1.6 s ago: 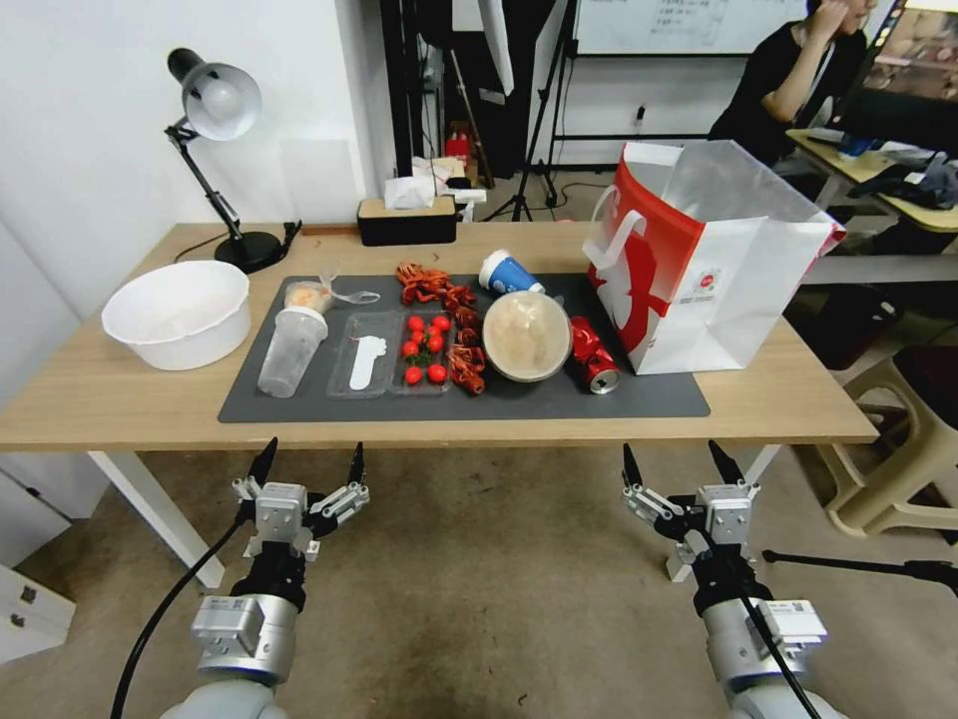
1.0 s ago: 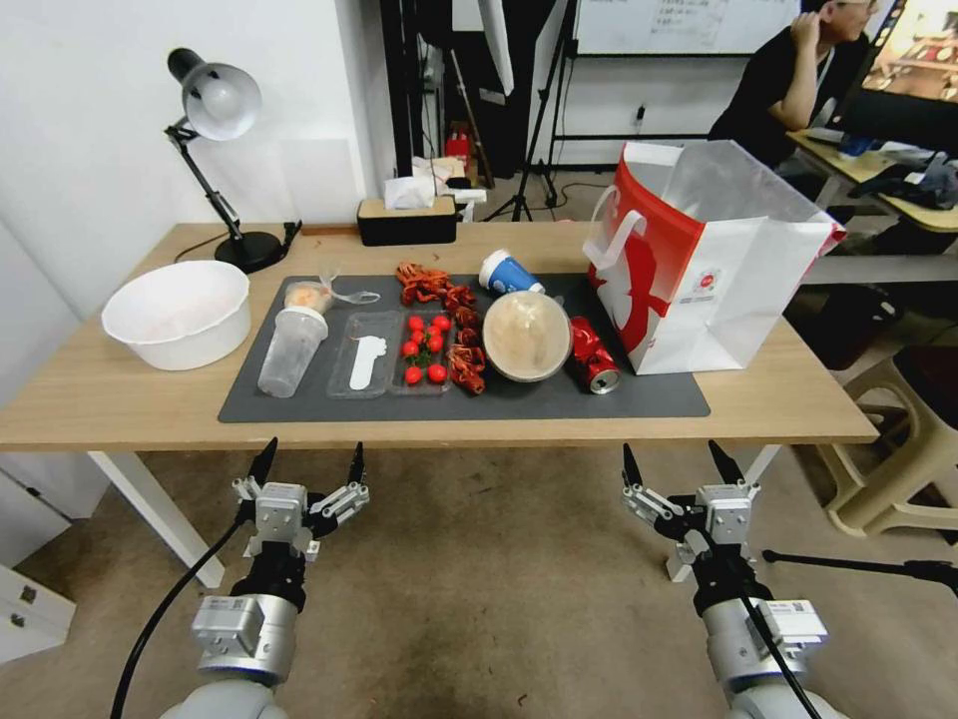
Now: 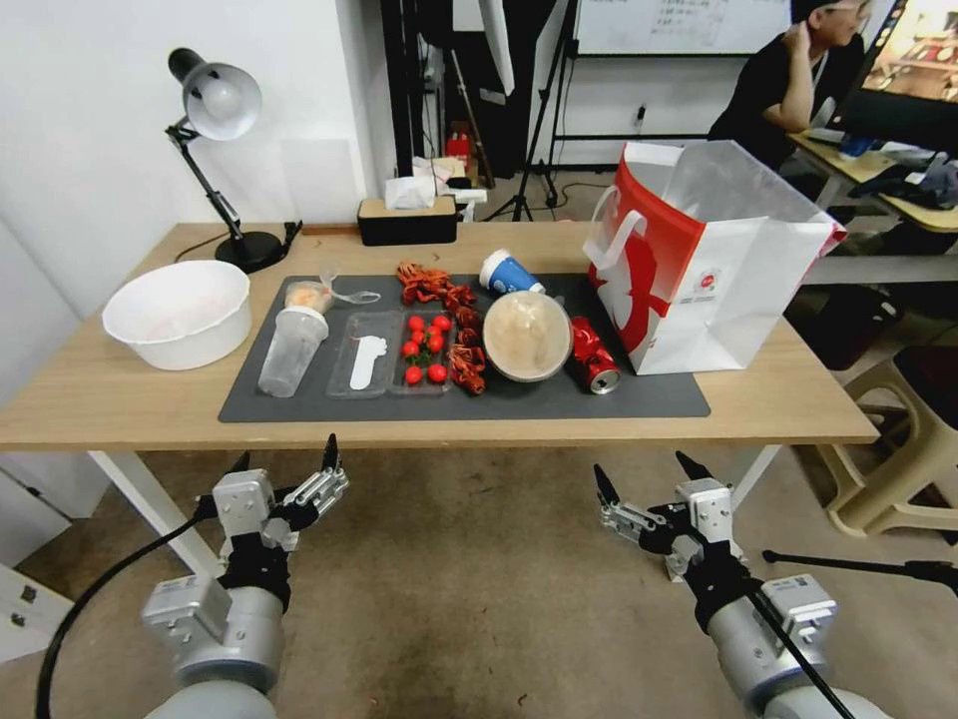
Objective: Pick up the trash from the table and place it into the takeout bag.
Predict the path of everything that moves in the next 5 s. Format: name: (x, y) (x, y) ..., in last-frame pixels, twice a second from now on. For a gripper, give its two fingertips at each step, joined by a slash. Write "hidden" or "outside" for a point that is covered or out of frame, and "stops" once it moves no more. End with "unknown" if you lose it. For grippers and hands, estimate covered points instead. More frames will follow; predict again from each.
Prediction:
crushed red soda can: (593, 355) (593, 355) (593, 355) (593, 355) (593, 355) (593, 355) (593, 355) (592, 353) (596, 351) (627, 303) (690, 196)
robot's left gripper: (251, 453)/(334, 436) (249, 471)/(331, 448) (255, 467)/(336, 447) (250, 464)/(331, 443) (241, 468)/(322, 445) (228, 470)/(311, 445) (228, 471)/(310, 446) (224, 471)/(307, 446) (223, 471)/(306, 446) (217, 468)/(302, 443) (208, 467)/(294, 441)
robot's right gripper: (678, 450)/(599, 463) (682, 449)/(602, 461) (680, 432)/(602, 446) (666, 360)/(601, 375) (650, 335)/(590, 350) (622, 347)/(567, 364) (616, 344)/(562, 359) (604, 354)/(561, 365) (613, 357)/(581, 363) (632, 355)/(597, 365) (721, 175)/(676, 182)

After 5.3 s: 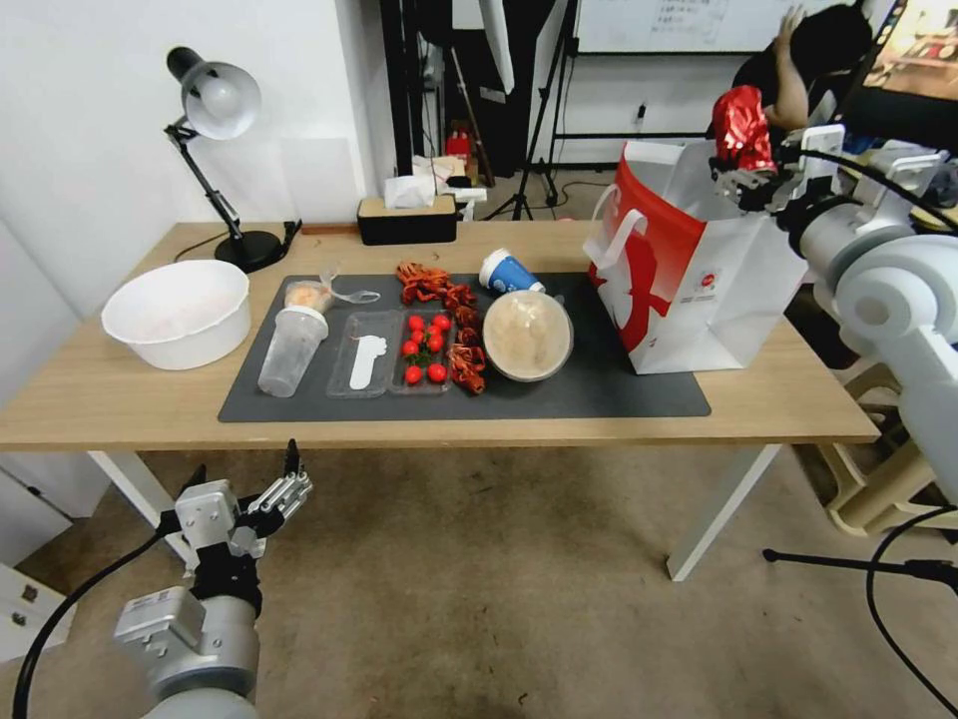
beige takeout bowl: (527, 336) (527, 336) (527, 336) (527, 336) (527, 336) (527, 336) (527, 336) (527, 335) (526, 335) (525, 334) (530, 302)
robot's right gripper: (765, 153)/(718, 157) (776, 162)/(700, 169) (723, 166)/(650, 173) (692, 266)/(619, 282) (680, 393)/(612, 401) (652, 391)/(589, 395) (588, 375)/(545, 348) (571, 369)/(531, 335) (557, 360)/(519, 330) (555, 358)/(538, 345) (555, 352)/(555, 352)

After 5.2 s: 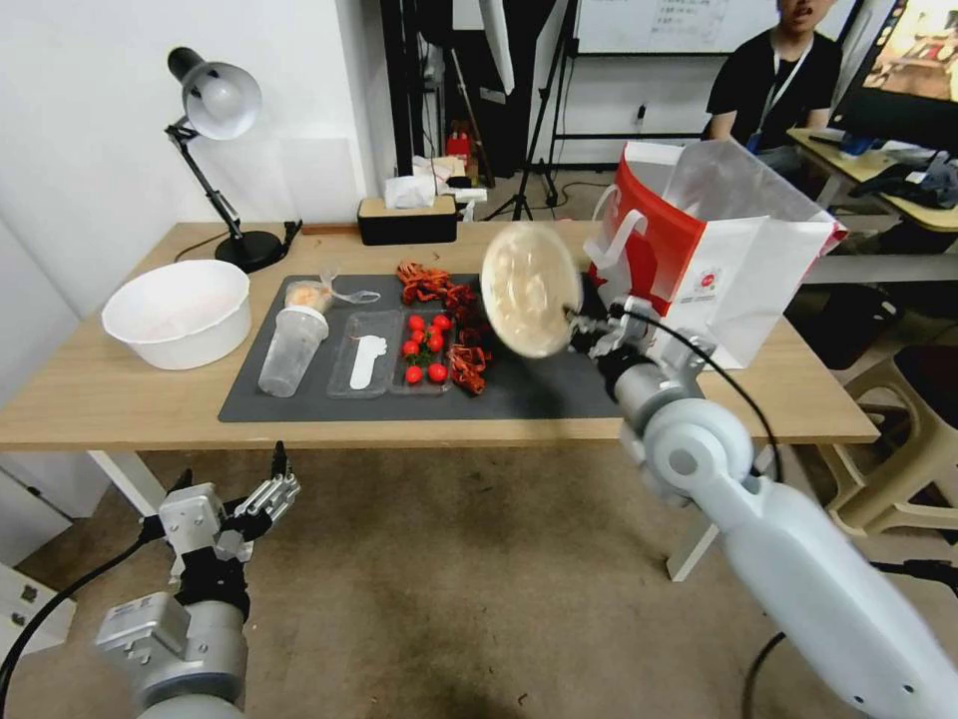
beige takeout bowl: (531, 289) (681, 138) (708, 124) (706, 154) (704, 184) hidden hidden hidden hidden hidden hidden
robot's right gripper: (559, 333)/(559, 333) (730, 151)/(730, 151) (762, 135)/(762, 135) (769, 106)/(769, 106) (780, 122)/(755, 123) (802, 129)/(725, 130) (754, 146)/(674, 145) (656, 279)/(594, 271) (650, 407)/(601, 385) (673, 421)/(607, 413) (668, 423)/(603, 416)

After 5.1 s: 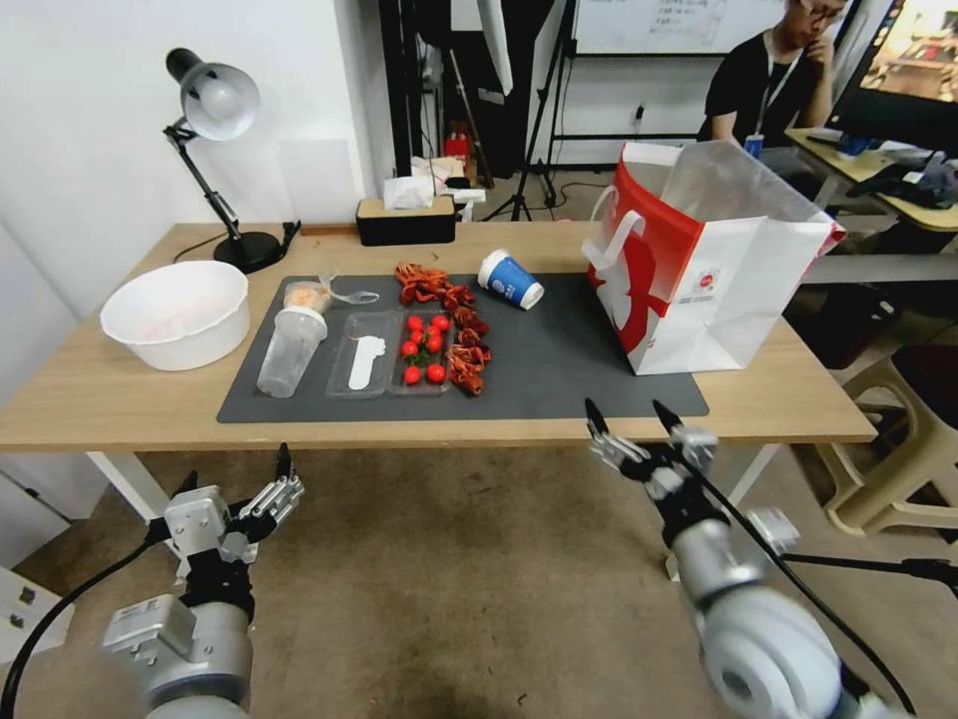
blue paper cup with white lid: (510, 279) (510, 279) (510, 279) (513, 276) (515, 274) (513, 276) (513, 275) (525, 220) (606, 131) (705, 120) hidden
robot's right gripper: (666, 421)/(601, 415) (607, 318)/(547, 324) (555, 229)/(499, 243) (545, 246)/(497, 263) (544, 260)/(499, 278) (533, 270)/(499, 283) (520, 275)/(512, 278) (507, 236)/(507, 236) (652, 106)/(652, 106) (718, 136)/(694, 139) (720, 117)/(652, 124)

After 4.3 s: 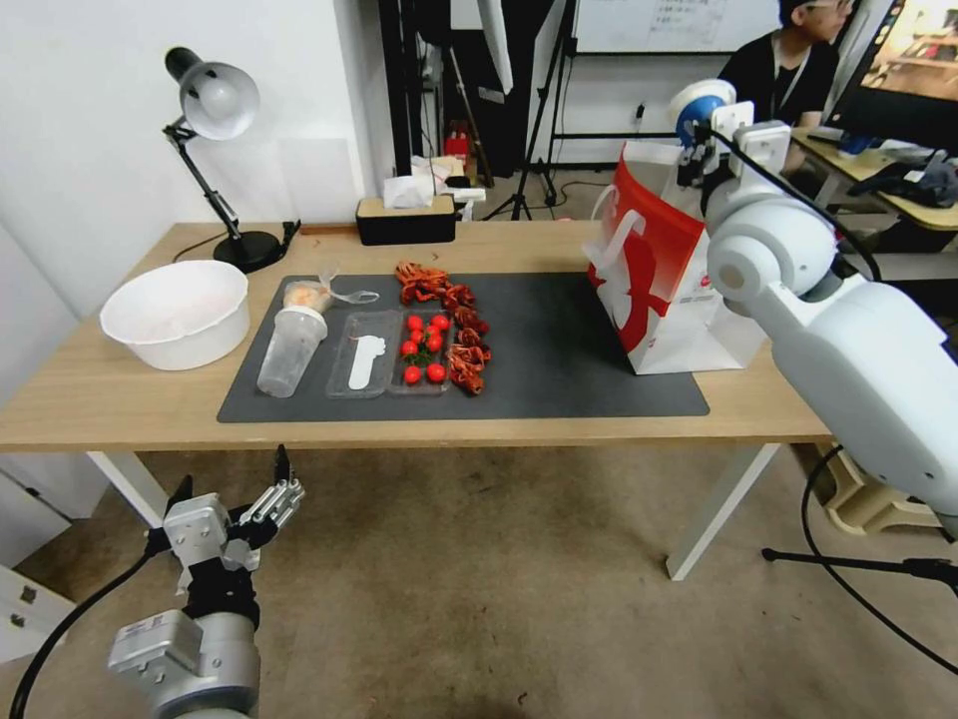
robot's left gripper: (193, 477)/(282, 447) (193, 475)/(282, 445) (194, 473)/(284, 443) (189, 472)/(279, 442) (194, 471)/(282, 442) (196, 466)/(283, 439) (186, 382)/(269, 375) (217, 355)/(287, 357) (253, 347)/(314, 345) (256, 349)/(315, 345) (281, 354)/(313, 351)
robot's right gripper: (707, 131)/(702, 132) (730, 132)/(679, 138) (672, 142)/(597, 151) (670, 257)/(597, 268) (670, 377)/(599, 385) (661, 429)/(589, 436) (661, 431)/(589, 438) (650, 426)/(580, 436) (654, 434)/(582, 444) (659, 441)/(587, 450) (659, 442)/(587, 451)

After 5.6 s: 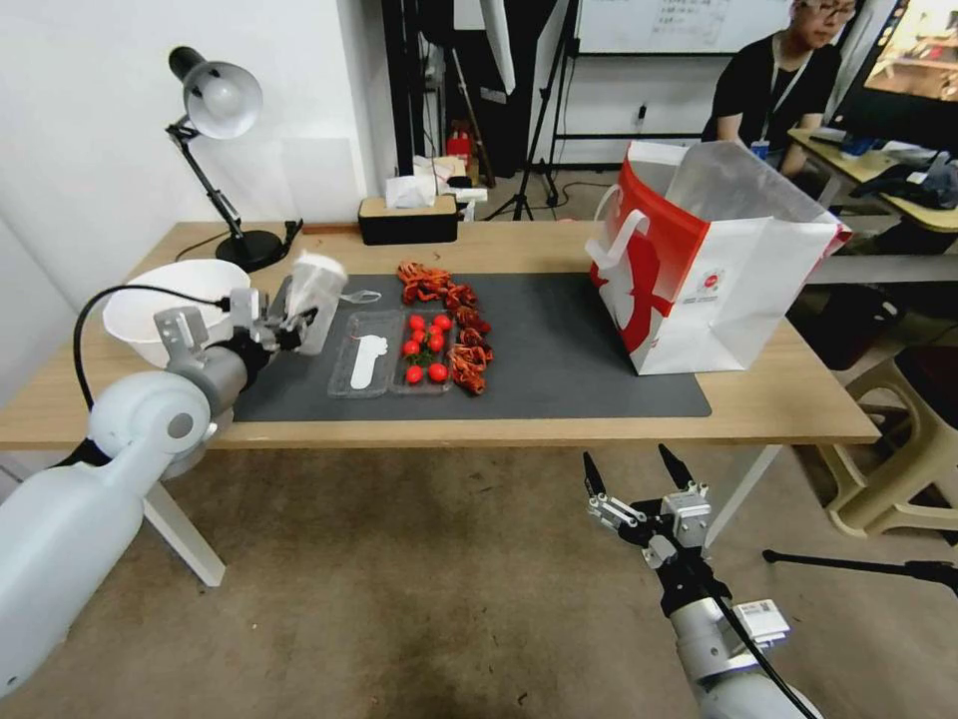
clear plastic cup: (313, 303) (407, 217) (579, 132) (677, 99) (721, 89) (731, 117) (726, 165) hidden hidden hidden hidden
robot's left gripper: (314, 304)/(318, 303) (410, 222)/(412, 222) (568, 144)/(570, 145) (663, 110)/(665, 111) (706, 97)/(709, 98) (719, 134)/(721, 135) (703, 124)/(732, 147) (644, 89)/(701, 134) (543, 119)/(605, 153) (463, 129)/(527, 155) (368, 209)/(436, 233)
robot's right gripper: (661, 445)/(589, 452) (676, 450)/(601, 455) (689, 448)/(611, 452) (689, 451)/(611, 455) (688, 452)/(610, 456) (690, 454)/(612, 458) (687, 457)/(609, 461) (682, 458)/(605, 462) (680, 459)/(602, 464) stops

